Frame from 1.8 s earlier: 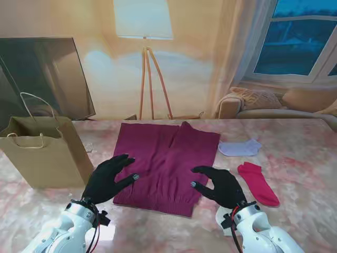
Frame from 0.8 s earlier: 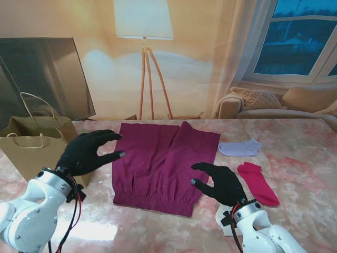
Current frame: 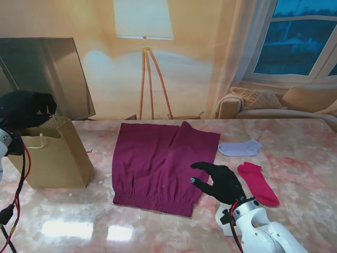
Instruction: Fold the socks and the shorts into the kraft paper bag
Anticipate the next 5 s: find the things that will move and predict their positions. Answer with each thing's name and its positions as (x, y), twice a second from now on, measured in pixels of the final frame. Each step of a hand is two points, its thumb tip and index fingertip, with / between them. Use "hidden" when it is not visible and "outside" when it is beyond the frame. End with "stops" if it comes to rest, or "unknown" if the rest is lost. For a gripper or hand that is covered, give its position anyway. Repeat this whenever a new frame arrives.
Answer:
kraft paper bag: (46, 152) (46, 152) (46, 152) (45, 152) (45, 152) (50, 153) (53, 153) stops
left robot hand: (51, 116)/(53, 113) (39, 126)/(43, 122) (43, 135)/(50, 131) (41, 143)/(54, 131) (41, 148)/(54, 129) (45, 149)/(49, 125) (47, 141)/(48, 117) (62, 124)/(58, 102) (97, 125)/(90, 101) (128, 149)/(122, 126) (139, 168)/(135, 148)

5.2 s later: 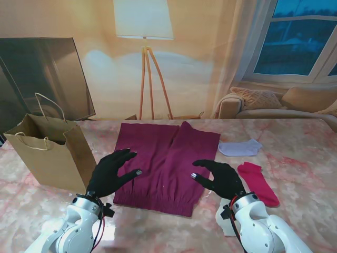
red sock: (258, 184) (258, 184) (258, 184) (258, 184) (258, 184) (258, 184) (258, 184) (258, 184) (256, 181) (256, 179) (253, 175)
left robot hand: (141, 172)/(137, 153) (139, 173)/(135, 155) (138, 174)/(134, 156) (137, 176)/(133, 158) (136, 177)/(132, 159) (137, 177)/(134, 159) stops
right robot hand: (192, 175)/(193, 163) (209, 164)/(208, 155) (228, 155)/(225, 149) (245, 160)/(244, 151) (251, 165)/(254, 153) (251, 164)/(255, 151) (250, 166)/(253, 157) (250, 168)/(251, 161) (250, 166)/(250, 160) (251, 163)/(250, 157) (247, 160)/(246, 154)

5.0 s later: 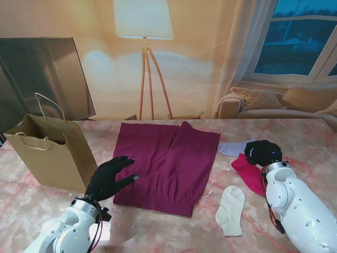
red sock: (253, 175) (260, 180) (263, 183) (266, 188) (266, 191) (266, 193) (266, 193) (266, 193) (258, 194) (211, 179) (161, 177)
left robot hand: (138, 177)/(135, 160) (138, 178)/(136, 161) (139, 179)/(136, 161) (139, 179)/(136, 162) (139, 179)/(136, 162) (138, 179)/(136, 162) (138, 180)/(135, 163) (138, 180)/(135, 163) (138, 180)/(135, 163) (143, 184)/(136, 157) (143, 189)/(136, 153)
right robot hand: (247, 160)/(246, 154) (257, 167)/(255, 162) (263, 172)/(261, 168) (270, 184)/(267, 180) (268, 196)/(270, 191) (262, 191)/(268, 188) (267, 187)/(261, 176) (269, 195)/(266, 179) (260, 187)/(258, 182) (216, 173)/(216, 168) (166, 171)/(165, 165)

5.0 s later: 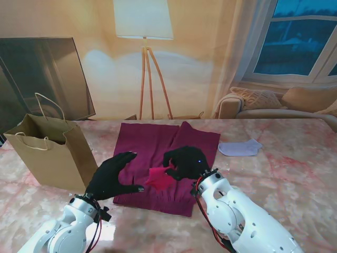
red sock: (161, 177) (143, 179) (136, 173) (130, 165) (97, 138) (61, 121) (50, 123) (47, 126) (45, 128) hidden hidden
left robot hand: (143, 189)/(136, 153) (142, 186)/(137, 158) (137, 174)/(138, 166) (128, 166)/(130, 157) (96, 139)/(99, 129) (59, 122)/(61, 111) (48, 124)/(50, 113) (47, 130)/(47, 114) (49, 135)/(46, 114) (53, 129)/(46, 111) (75, 115)/(68, 98)
right robot hand: (166, 171)/(165, 165) (147, 173)/(147, 166) (143, 173)/(143, 167) (152, 170)/(149, 151) (166, 171)/(164, 155) (172, 173)/(170, 157) (172, 173)/(170, 159) (172, 175)/(170, 160) (172, 174)/(170, 160) (172, 174)/(171, 160) (181, 166)/(180, 152)

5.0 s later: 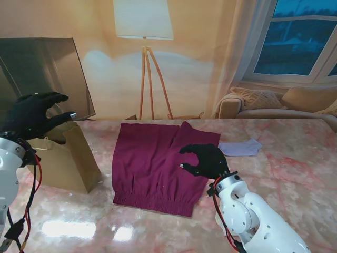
white sock: (231, 211) (231, 211) (231, 211) (231, 211) (231, 211) (230, 207) (231, 190) (231, 186) (232, 193) (233, 198) (233, 199)
left robot hand: (75, 115)/(68, 98) (118, 134)/(114, 112) (135, 155)/(132, 135) (140, 162)/(136, 144) (138, 164)/(135, 146) (138, 164)/(135, 147) stops
right robot hand: (181, 166)/(180, 152) (208, 152)/(209, 140) (229, 167)/(230, 155) (235, 187)/(233, 174) (234, 193)/(233, 180) (233, 188)/(233, 181) (236, 171)/(235, 166) (236, 173)/(235, 168) (234, 190)/(233, 185) (230, 195)/(231, 190) (236, 192)/(232, 181)

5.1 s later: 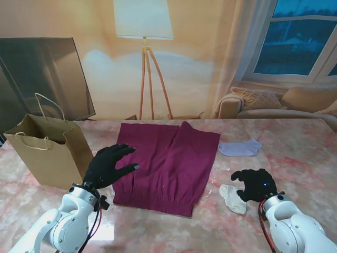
white sock: (233, 199) (233, 198) (228, 197) (201, 179) (164, 172) (147, 170) (141, 172) (139, 168) (114, 151) (79, 127) (53, 120)
left robot hand: (138, 167)/(135, 149) (138, 167)/(136, 150) (139, 168)/(136, 150) (145, 178)/(141, 151) (143, 184)/(137, 151) (142, 186)/(138, 153) (139, 174)/(141, 161) (133, 169)/(137, 157) (108, 151)/(112, 139) (73, 126)/(77, 114) (47, 118)/(53, 107)
right robot hand: (237, 192)/(232, 179) (235, 199)/(233, 184) (230, 194)/(230, 187) (204, 177)/(204, 170) (168, 170)/(168, 163) (151, 167)/(151, 160) (146, 170)/(145, 164) (145, 169)/(144, 159) (155, 168)/(155, 155) (169, 167)/(170, 151) (176, 169)/(177, 154)

